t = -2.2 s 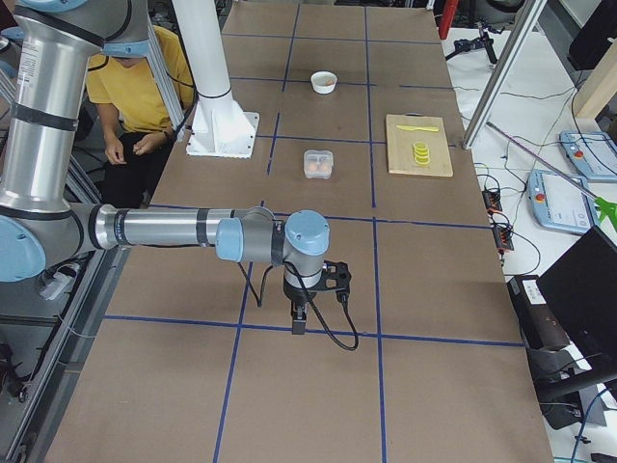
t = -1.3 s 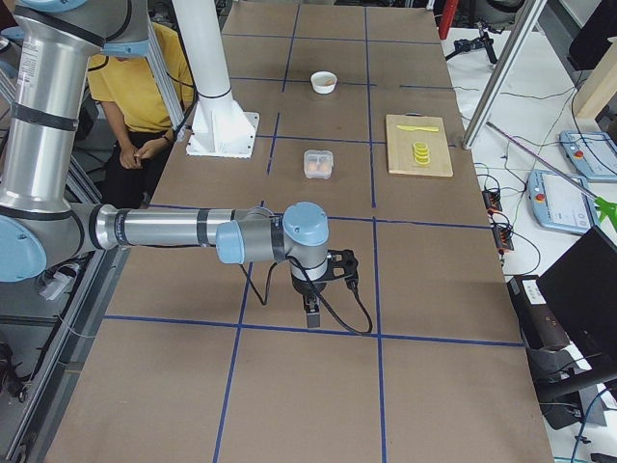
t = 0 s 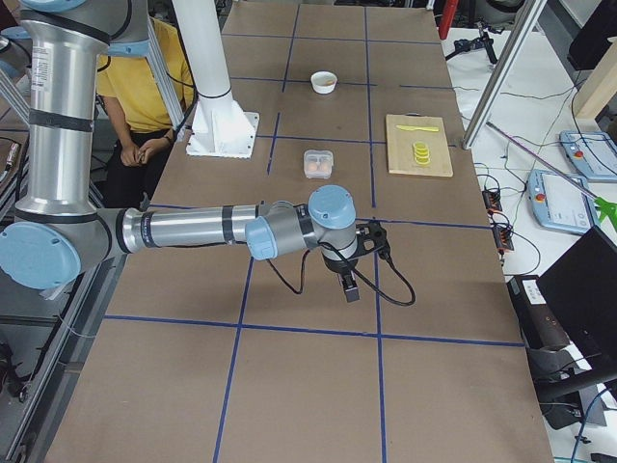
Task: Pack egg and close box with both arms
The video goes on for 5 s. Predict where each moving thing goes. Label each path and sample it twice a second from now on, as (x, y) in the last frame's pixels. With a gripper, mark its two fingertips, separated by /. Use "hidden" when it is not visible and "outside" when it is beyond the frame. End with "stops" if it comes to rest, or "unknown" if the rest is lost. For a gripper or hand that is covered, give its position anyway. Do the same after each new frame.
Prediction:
brown egg: (325, 83) (325, 83) (325, 83) (325, 83) (325, 83) (325, 83) (325, 83) (325, 82) (326, 80) (331, 74) (336, 77)
robot's left gripper: (367, 2)/(352, 8) (352, 34)/(337, 36) (341, 62)/(328, 64) (334, 76)/(322, 78) (332, 83)/(320, 84) (331, 85)/(319, 87) (329, 88)/(318, 90) (327, 90)/(317, 92) (327, 89)/(318, 90) (331, 79)/(322, 81) (340, 79)/(332, 79)

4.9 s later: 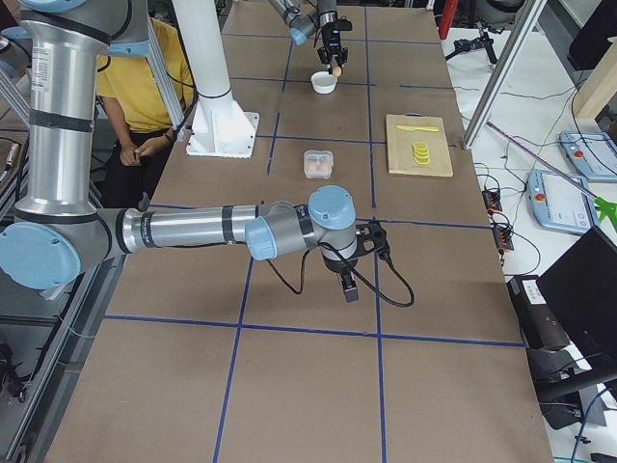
brown egg: (336, 71) (334, 100) (330, 125) (322, 140) (318, 150) (315, 155) (313, 158) (313, 158) (313, 158) (313, 158) hidden
robot's left gripper: (338, 77)/(329, 78) (342, 102)/(334, 102) (331, 131)/(323, 132) (323, 148)/(314, 150) (320, 152)/(311, 154) (323, 148)/(307, 151) (336, 132)/(320, 134) (362, 85)/(347, 89) (396, 23)/(381, 33) outside outside
robot's right gripper: (340, 265)/(350, 295) (341, 265)/(351, 295) (341, 264)/(351, 295) (341, 265)/(351, 295) (341, 265)/(351, 295) (341, 264)/(351, 295) (342, 264)/(352, 295) (346, 259)/(352, 291) (346, 241)/(350, 271) (342, 216)/(343, 234) (332, 199)/(332, 217)

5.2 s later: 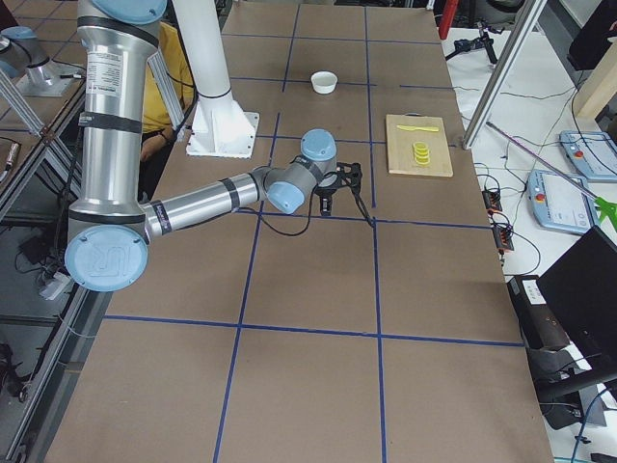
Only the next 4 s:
robot's right gripper: (328, 196)/(327, 213) (316, 187)/(315, 199) (316, 160)/(316, 160) (322, 154)/(322, 154) (336, 182)/(336, 182) (335, 232)/(338, 249) (315, 266)/(315, 296) (298, 283)/(295, 315) (295, 288)/(291, 319)

